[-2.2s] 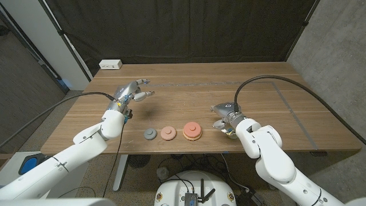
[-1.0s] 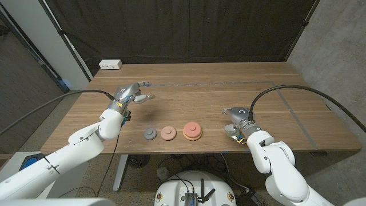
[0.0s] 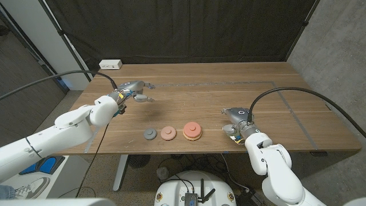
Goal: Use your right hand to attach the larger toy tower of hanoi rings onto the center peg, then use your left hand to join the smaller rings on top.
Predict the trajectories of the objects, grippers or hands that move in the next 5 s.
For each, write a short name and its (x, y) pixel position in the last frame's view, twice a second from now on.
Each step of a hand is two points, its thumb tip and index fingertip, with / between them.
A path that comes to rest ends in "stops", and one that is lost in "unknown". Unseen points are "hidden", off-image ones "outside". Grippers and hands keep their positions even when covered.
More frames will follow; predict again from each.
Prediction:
left robot hand: (154, 101)/(155, 88) (153, 103)/(157, 90) (154, 107)/(159, 92) (154, 112)/(161, 96) (155, 116)/(163, 100) (156, 121)/(165, 105) (157, 125)/(167, 110) (158, 130)/(168, 114) (158, 134)/(169, 117) (159, 136)/(170, 120) (160, 139)/(171, 122)

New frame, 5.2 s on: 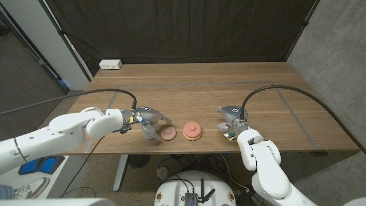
light pink ring: (168, 133) (168, 133) (168, 133) (168, 133) (168, 134) (168, 134) (168, 134) (168, 134) (168, 131) (169, 128) (170, 125)
left robot hand: (161, 140)/(171, 123) (161, 141)/(173, 125) (162, 141)/(174, 126) (163, 141)/(174, 126) (164, 142)/(174, 127) (165, 142)/(174, 128) (165, 142)/(174, 128) (165, 142)/(174, 128) (165, 139)/(174, 125) (165, 136)/(174, 121) (167, 134)/(176, 119)

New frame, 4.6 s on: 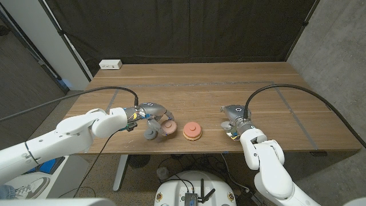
light pink ring: (169, 127) (171, 124) (174, 122) (179, 123) (184, 123) (189, 124) (193, 125) (193, 126) stops
left robot hand: (165, 136)/(174, 121) (168, 133)/(176, 119) (170, 131)/(179, 117) (175, 131)/(184, 116) (180, 131)/(190, 117) (185, 132)/(195, 118) (188, 132)/(199, 118) (188, 133)/(200, 120) stops
right robot hand: (221, 125)/(221, 110) (222, 124)/(222, 110) (223, 124)/(223, 110) (224, 125)/(224, 110) (225, 126)/(225, 110) (226, 125)/(226, 110) (228, 125)/(229, 110) stops

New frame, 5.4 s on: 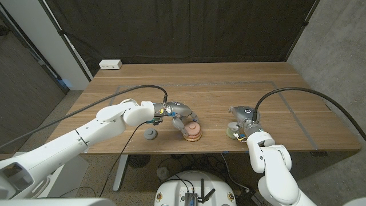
left robot hand: (188, 136)/(198, 122) (186, 135)/(199, 122) (185, 135)/(200, 122) (183, 134)/(196, 119) (181, 131)/(191, 116) (177, 128)/(185, 113) (173, 126)/(179, 111) (168, 125)/(172, 109) (161, 124)/(164, 108) (157, 123)/(159, 108) (157, 123)/(158, 108)

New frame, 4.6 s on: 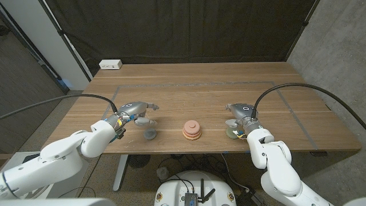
right robot hand: (225, 122)/(226, 108) (227, 125)/(228, 110) (229, 128)/(229, 112) (231, 131)/(232, 115) (231, 133)/(233, 117) (230, 134)/(233, 119) (230, 135)/(233, 121) (230, 137)/(232, 123) stops

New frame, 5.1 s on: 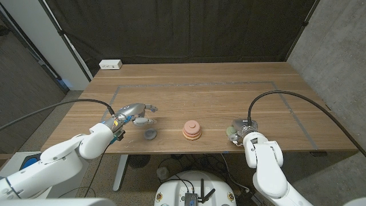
green ring: (233, 133) (232, 133) (233, 133) (233, 132) (232, 129) (231, 126) (229, 125) (226, 124) (220, 123) (213, 121) (207, 118)
right robot hand: (230, 138)/(232, 125) (230, 138)/(232, 126) (230, 138)/(232, 126) (230, 138)/(232, 126) (229, 136)/(231, 123) (228, 133)/(230, 120) (226, 132)/(228, 118) (224, 131)/(225, 117) (218, 129)/(219, 115) (212, 127)/(211, 113) (206, 125)/(204, 110)

